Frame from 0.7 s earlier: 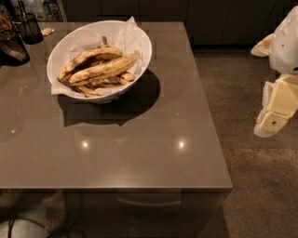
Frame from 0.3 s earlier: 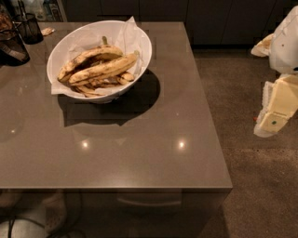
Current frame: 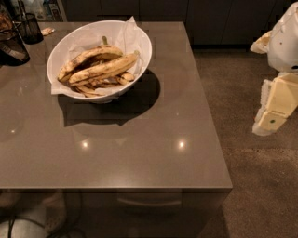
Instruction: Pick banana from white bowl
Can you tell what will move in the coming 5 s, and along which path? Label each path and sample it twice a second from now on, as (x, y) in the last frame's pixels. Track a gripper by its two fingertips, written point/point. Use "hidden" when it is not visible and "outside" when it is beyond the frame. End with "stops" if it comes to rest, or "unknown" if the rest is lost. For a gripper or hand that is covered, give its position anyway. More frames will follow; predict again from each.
beige robot gripper: (260, 131)/(253, 49) (225, 114)/(218, 36) (196, 103)/(191, 27) (170, 91)/(167, 18) (141, 74)/(141, 8) (118, 60)/(121, 2) (107, 61)/(111, 7) (101, 65)/(105, 15) (101, 69)/(106, 24) (101, 74)/(107, 33) (102, 79)/(108, 42)

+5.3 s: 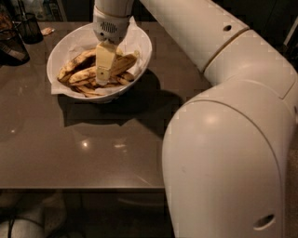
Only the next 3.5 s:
spotted yellow banana: (104, 70) (104, 70) (104, 69) (105, 68) (105, 65) (108, 60) (110, 56) (111, 54)
beige robot gripper: (101, 83)/(108, 47) (101, 83)/(106, 56) (101, 80)/(104, 66) (101, 80)/(104, 65) (102, 78)/(105, 62) (105, 76)/(108, 57) (106, 75)/(110, 53) (107, 74)/(111, 51)

